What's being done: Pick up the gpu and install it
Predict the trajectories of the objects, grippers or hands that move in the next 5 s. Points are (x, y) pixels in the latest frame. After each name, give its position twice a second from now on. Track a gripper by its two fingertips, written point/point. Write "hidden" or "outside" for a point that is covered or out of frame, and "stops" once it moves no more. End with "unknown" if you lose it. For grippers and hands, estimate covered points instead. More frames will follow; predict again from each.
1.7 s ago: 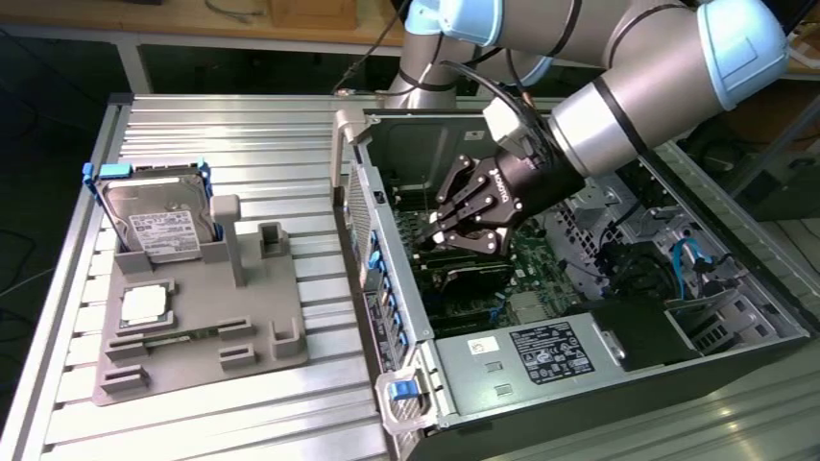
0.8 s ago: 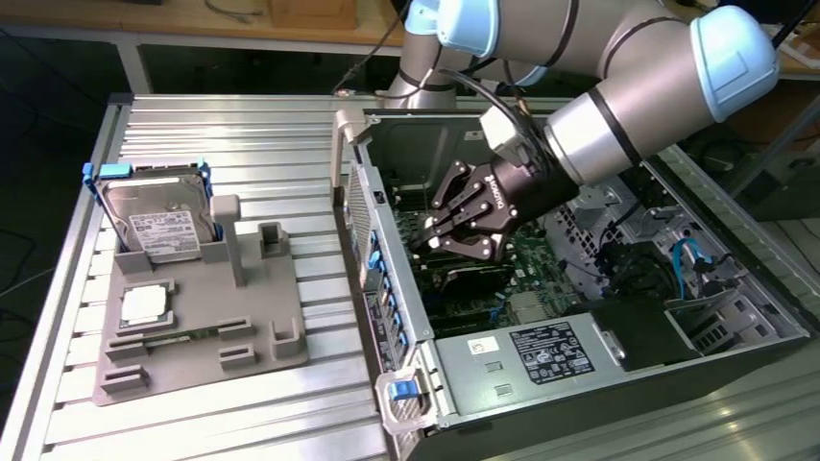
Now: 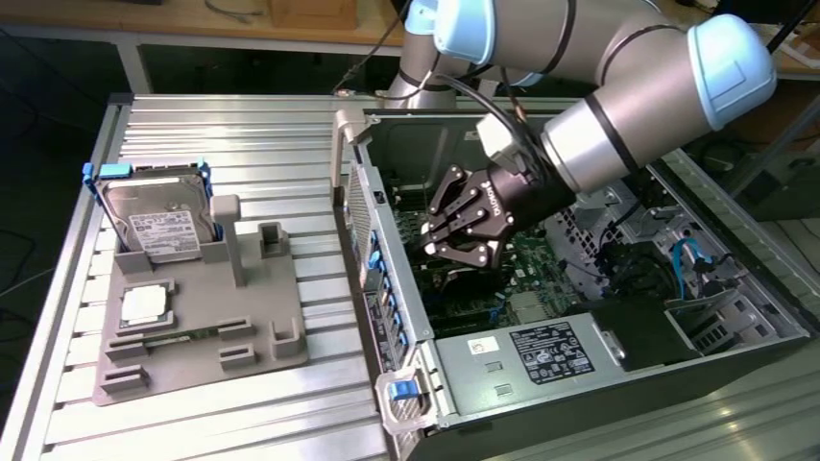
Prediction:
gripper: (411, 254)/(411, 254) (407, 256)/(408, 256) (405, 257)/(405, 258) (403, 261)/(403, 262) (402, 265)/(402, 265) (402, 265)/(402, 266) (406, 258)/(406, 259) (403, 263)/(403, 264) (403, 266)/(403, 266) (404, 269)/(404, 270) (406, 275)/(406, 275)

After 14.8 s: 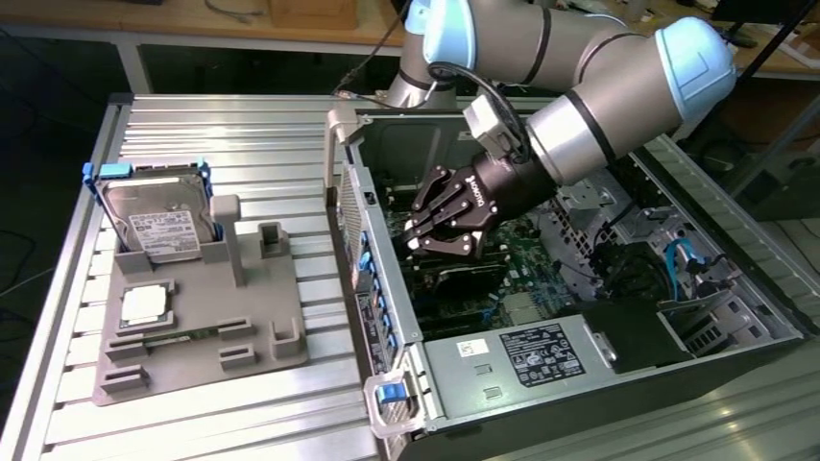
gripper: (393, 251)/(393, 252) (395, 253)/(395, 254) (396, 255)/(396, 256) (396, 257)/(396, 258) (400, 260)/(400, 261) (405, 262)/(405, 263) (404, 267)/(404, 267) (402, 272)/(402, 273) (399, 276)/(399, 276) (395, 279)/(395, 279) (392, 280)/(392, 280)

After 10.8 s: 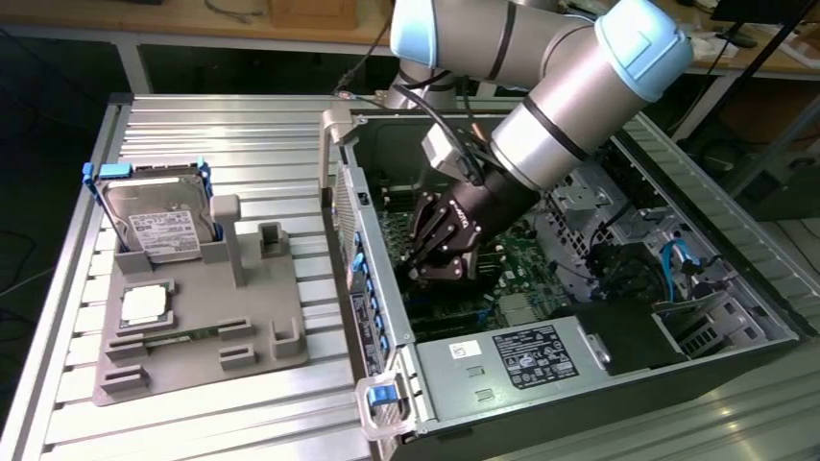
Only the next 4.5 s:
gripper: (399, 283)/(399, 283) (402, 280)/(402, 280) (400, 278)/(400, 279) (400, 279)/(400, 279) (399, 270)/(399, 270) (400, 263)/(401, 263) (393, 262)/(393, 263) stops

